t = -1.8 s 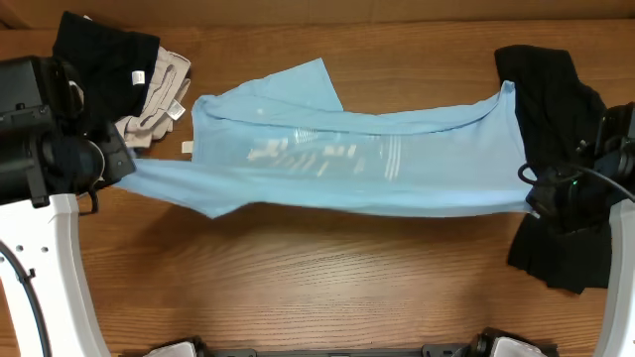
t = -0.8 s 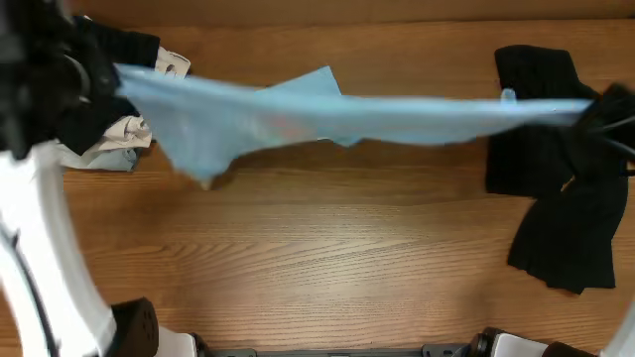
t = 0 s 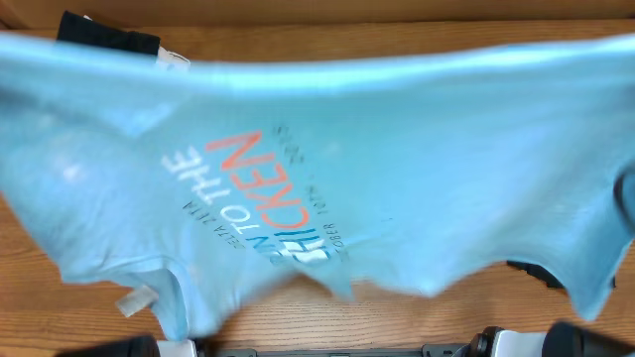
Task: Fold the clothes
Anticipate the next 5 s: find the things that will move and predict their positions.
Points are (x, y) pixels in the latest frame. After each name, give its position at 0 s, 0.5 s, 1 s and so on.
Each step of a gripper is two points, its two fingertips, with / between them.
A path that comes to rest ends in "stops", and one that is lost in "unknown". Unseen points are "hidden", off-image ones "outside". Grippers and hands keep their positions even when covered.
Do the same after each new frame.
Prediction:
light blue T-shirt: (317, 164) (331, 82) (332, 42) (330, 45) (324, 90) (329, 138) (333, 146) (332, 137) (329, 130) stops
robot's left gripper: outside outside outside (93, 53)/(94, 53) (111, 104)/(111, 104) (143, 195)/(143, 195) (153, 189)/(153, 189) (148, 125)/(149, 125) (143, 106)/(172, 92) (125, 132)/(174, 110) (158, 193)/(198, 172)
robot's right gripper: outside outside outside (551, 29)/(552, 30) (542, 65)/(542, 66) (516, 188)/(516, 188) (501, 214)/(501, 214) (500, 157)/(500, 157) (472, 133)/(486, 141) (466, 146)/(500, 166) (457, 170)/(485, 190)

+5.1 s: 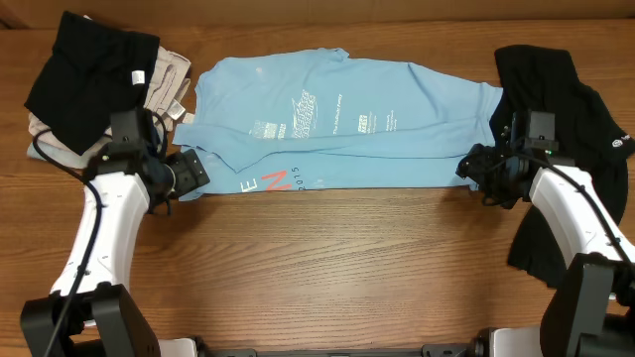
light blue T-shirt: (328, 129) (328, 129) (328, 129) (327, 131) (327, 143) (327, 174) (327, 188) (327, 202) stops
robot's left gripper: (160, 195)/(199, 174) (172, 212)/(200, 193) (186, 190)/(186, 190) (180, 189)/(180, 189) (172, 181)/(172, 181) (153, 207)/(153, 206) (135, 216)/(166, 207) (145, 155)/(183, 147) (231, 101)/(264, 112) (241, 118)/(270, 128) (254, 126)/(271, 133)
robot's right gripper: (458, 168)/(486, 188) (455, 168)/(478, 183) (459, 167)/(482, 182) (462, 182)/(480, 193) (471, 182)/(472, 182) (505, 220)/(506, 220) (494, 225)/(520, 243) (478, 164)/(510, 182) (457, 141)/(487, 152) (464, 157)/(489, 166) (466, 163)/(481, 169)

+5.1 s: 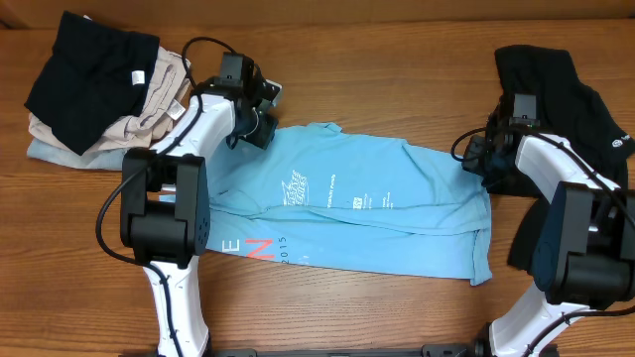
light blue T-shirt: (327, 205) (327, 202) (324, 192) (319, 189) (313, 186) (309, 183) (309, 182) (309, 182) (308, 184) (305, 194) (297, 213)
robot's left gripper: (255, 129)/(271, 135) (263, 127)/(263, 127) (249, 110)/(249, 110) (234, 114)/(235, 114) (223, 110)/(224, 110) (214, 109)/(214, 109) (216, 107)/(216, 108) (216, 109)/(216, 109) (208, 116)/(209, 116) (211, 149)/(212, 149) (180, 198)/(181, 198)
robot's right gripper: (466, 163)/(481, 168) (468, 151)/(479, 155) (473, 149)/(473, 149) (474, 153)/(474, 153) (470, 135)/(484, 141) (456, 139)/(477, 147) (457, 135)/(464, 138) (464, 139)/(464, 139) (473, 138)/(473, 138) (468, 182)/(468, 182) (462, 230)/(462, 230)

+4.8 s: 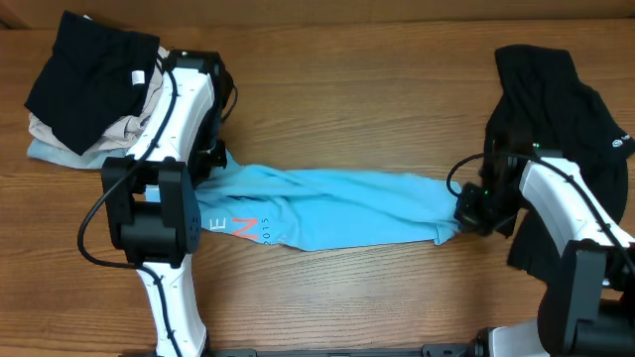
light blue T-shirt: (301, 206) (291, 220) (284, 219) stops
robot's left gripper: (190, 188)/(191, 188) (166, 198)/(167, 197) (147, 192)/(188, 190) (145, 141)/(202, 136) (149, 137)/(207, 134) (160, 139)/(214, 137) (165, 139)/(218, 138) (184, 159)/(225, 159) (184, 171)/(221, 172) (195, 162)/(225, 162) (211, 161)/(224, 161)
robot's right gripper: (461, 229)/(461, 229) (475, 228)/(475, 228) (469, 208)/(486, 221) (453, 151)/(481, 165) (451, 140)/(483, 156) (452, 137)/(486, 152) stops

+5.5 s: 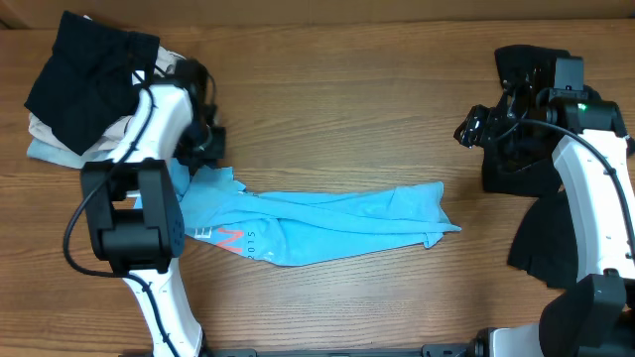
light blue T-shirt: (284, 219) (284, 219) (283, 217) (281, 209) (280, 200) (284, 207) stops
robot's left gripper: (204, 166)/(213, 166) (183, 175)/(200, 173) (197, 190)/(199, 190) (191, 116)/(191, 116) (195, 114)/(195, 114) (190, 169)/(190, 169) (200, 201)/(200, 201) (192, 193)/(192, 193) (190, 190)/(190, 190) (187, 190)/(187, 190) (168, 154)/(168, 154)
robot's right gripper: (455, 135)/(491, 151) (455, 135)/(491, 150) (455, 135)/(491, 150) (455, 134)/(491, 150) (455, 134)/(491, 149) (454, 140)/(490, 156) (428, 164)/(463, 175) (418, 205)/(441, 209) (428, 206)/(441, 208) (434, 206)/(434, 206) (435, 189)/(438, 190)

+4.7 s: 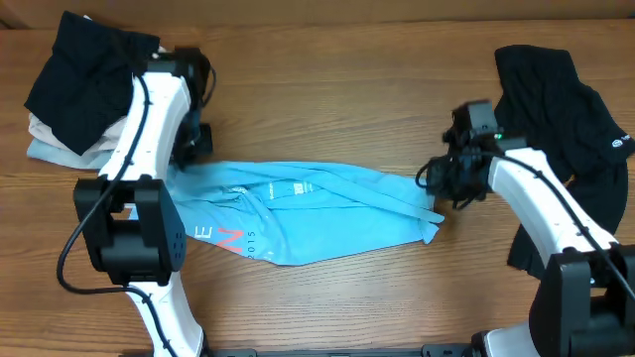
light blue T-shirt: (286, 208) (284, 210) (285, 212) (286, 213) (318, 204) (339, 198) (320, 203) (321, 202) (323, 199) (312, 199) (296, 197)
robot's left gripper: (180, 168)/(180, 168) (168, 166)/(169, 166) (170, 218)/(194, 217) (133, 170)/(185, 161) (123, 141)/(176, 129) (123, 137)/(176, 124) (129, 137)/(181, 124) (176, 163)/(223, 154) (209, 193)/(250, 189) (241, 184)/(242, 184) (190, 154)/(191, 154)
robot's right gripper: (435, 191)/(435, 191) (431, 193)/(444, 196) (411, 198)/(448, 206) (403, 202)/(421, 205) (469, 173)/(469, 173) (452, 162)/(452, 163) (359, 168)/(370, 167) (353, 161)/(387, 161) (403, 145)/(437, 153) (406, 149)/(437, 156) (406, 152)/(437, 158)

